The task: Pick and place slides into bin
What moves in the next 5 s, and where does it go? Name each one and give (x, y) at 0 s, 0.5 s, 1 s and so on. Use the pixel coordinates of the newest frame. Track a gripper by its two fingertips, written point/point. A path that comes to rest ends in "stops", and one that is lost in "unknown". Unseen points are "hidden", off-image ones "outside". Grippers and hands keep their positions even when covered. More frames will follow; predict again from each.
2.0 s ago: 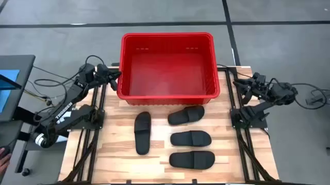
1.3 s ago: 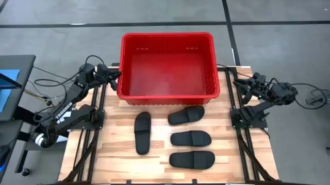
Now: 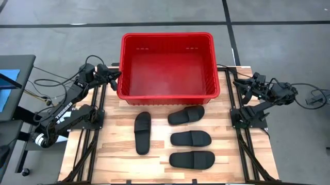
robot's left gripper: (121, 73)/(121, 73) (121, 73)/(121, 73) (121, 73)/(121, 73) (121, 73)/(121, 73) (121, 73)/(121, 73) (119, 71)/(119, 72) (108, 87)/(108, 87) (113, 85)/(113, 85) (130, 96)/(130, 97) (128, 90)/(128, 91) (134, 95)/(134, 96)

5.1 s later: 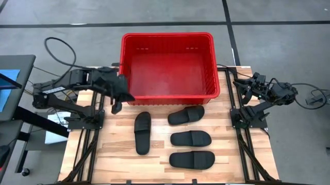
robot's left gripper: (134, 100)/(134, 101) (136, 91)/(137, 92) (135, 82)/(135, 83) (139, 92)/(139, 93) (132, 111)/(132, 112) (132, 108)/(132, 109) (132, 108)/(132, 109) (132, 109)/(132, 109) (130, 111)/(129, 112) (141, 109)/(140, 110) (163, 115)/(163, 115)

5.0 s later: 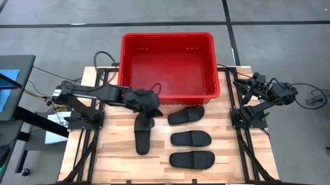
robot's left gripper: (163, 115)/(163, 115) (180, 125)/(180, 126) (178, 142)/(178, 143) (164, 155)/(164, 156) (153, 155)/(153, 156) (146, 151)/(146, 152) (141, 149)/(141, 150) (139, 138)/(139, 139) (134, 139)/(134, 139) (137, 145)/(137, 146) (137, 145)/(137, 146)

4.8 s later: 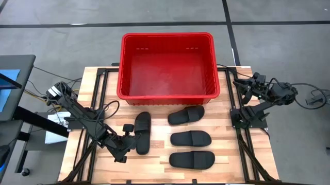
robot's left gripper: (137, 145)/(137, 146) (139, 146)/(138, 148) (142, 153)/(141, 159) (142, 151)/(142, 157) (142, 149)/(142, 156) (141, 149)/(141, 156) (142, 151)/(142, 157) (142, 149)/(142, 155) (143, 151)/(143, 154) (143, 153)/(143, 153) (142, 158)/(142, 158)

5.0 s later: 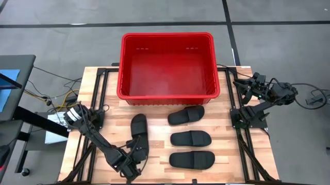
black slide sandal: (140, 137) (140, 146) (144, 155) (151, 160) (154, 159) (154, 147) (148, 117) (137, 84) (132, 69) (131, 66) (137, 69)
robot's left gripper: (142, 158)/(142, 158) (141, 167)/(141, 167) (148, 174)/(148, 174) (154, 177)/(154, 177) (156, 176)/(156, 176) (152, 171)/(152, 171) (148, 143)/(148, 143) (133, 102)/(133, 102) (124, 83)/(124, 83) (125, 82)/(125, 82) (133, 82)/(133, 82)

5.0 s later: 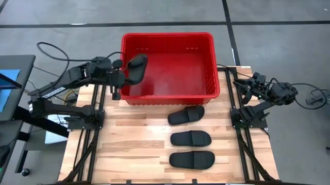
robot's left gripper: (133, 82)/(133, 82) (138, 76)/(138, 76) (140, 75)/(140, 75) (139, 73)/(139, 73) (139, 73)/(139, 73) (140, 73)/(139, 74) (139, 75)/(139, 78) (140, 70)/(139, 75) (139, 51)/(140, 57) (119, 62)/(119, 68) (107, 74)/(106, 79)

